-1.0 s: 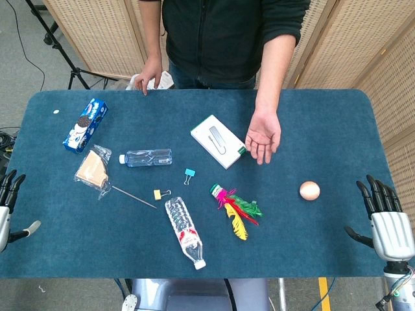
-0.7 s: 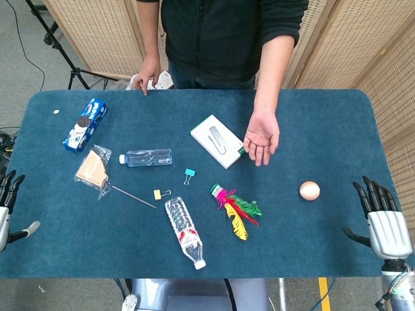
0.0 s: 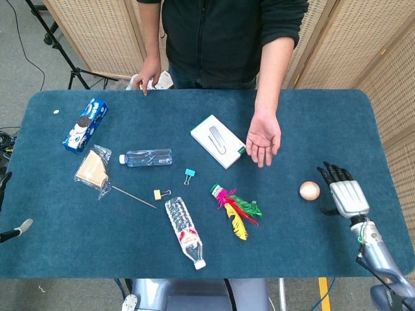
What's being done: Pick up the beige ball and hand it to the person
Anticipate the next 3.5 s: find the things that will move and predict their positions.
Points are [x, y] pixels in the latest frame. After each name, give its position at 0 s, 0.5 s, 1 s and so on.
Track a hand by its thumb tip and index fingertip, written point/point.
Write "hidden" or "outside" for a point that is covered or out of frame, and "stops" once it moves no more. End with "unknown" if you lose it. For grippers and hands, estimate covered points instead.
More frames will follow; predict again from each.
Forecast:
beige ball: [309, 190] [309, 190] [302, 186] [287, 175] [266, 161] [255, 154] stops
right robot hand: [321, 210]/[318, 168] [314, 203]/[313, 179] [305, 197]/[307, 176] [289, 186]/[292, 163] [271, 172]/[271, 147] [271, 173]/[270, 125] [303, 194]/[305, 146] [328, 218]/[332, 174]

